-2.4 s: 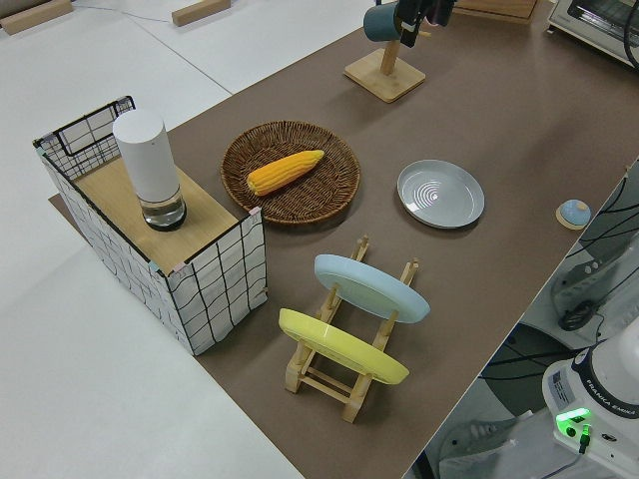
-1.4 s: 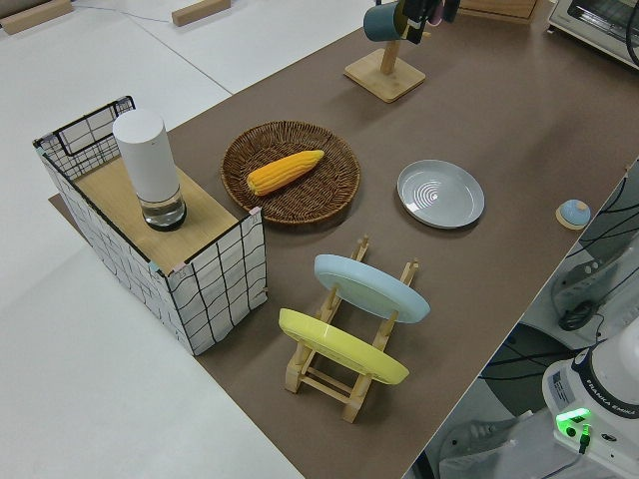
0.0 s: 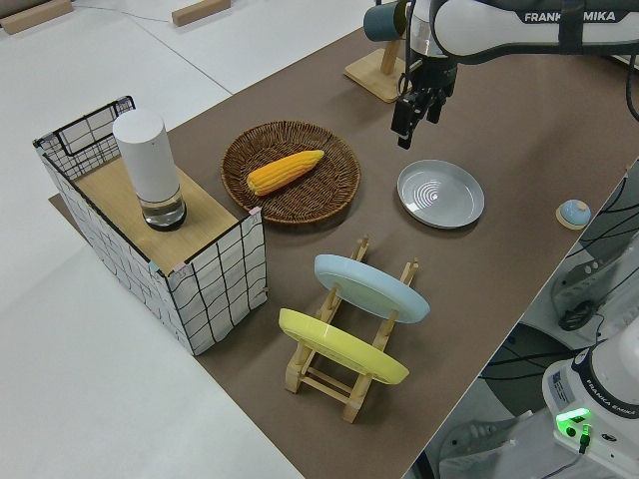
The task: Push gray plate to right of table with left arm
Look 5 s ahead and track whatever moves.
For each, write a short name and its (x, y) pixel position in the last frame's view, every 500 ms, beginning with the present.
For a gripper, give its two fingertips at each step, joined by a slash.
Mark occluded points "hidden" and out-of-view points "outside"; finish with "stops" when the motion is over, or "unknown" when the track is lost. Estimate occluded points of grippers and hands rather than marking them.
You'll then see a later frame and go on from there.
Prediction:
gray plate: (440, 194) (440, 194) (440, 194) (440, 194) (442, 193) (445, 191) (448, 189) (457, 183) (471, 172) (485, 161) (500, 150)
black robot gripper: (404, 147)/(433, 121) (400, 186)/(426, 160) (400, 214)/(425, 188) (407, 226)/(431, 200) (414, 230)/(434, 207) (421, 224)/(434, 209) (429, 219)/(434, 211) (440, 210)/(442, 206) (455, 199)/(457, 195) (471, 188)/(473, 184) (489, 176)/(492, 172)

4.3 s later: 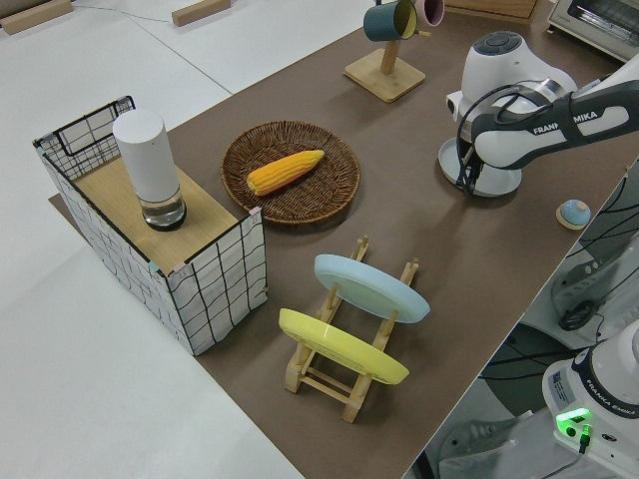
gray plate: (480, 165) (495, 153) (510, 142) (522, 129) (534, 116) stops
black robot gripper: (465, 192)/(467, 188) (483, 180)/(485, 176) (501, 168)/(503, 164) (516, 154)/(518, 150) (530, 141)/(532, 137) (530, 140)/(537, 130) (530, 139)/(540, 125) (530, 138)/(543, 121) (530, 138)/(546, 117) (505, 110)/(522, 86) (479, 83)/(497, 55)

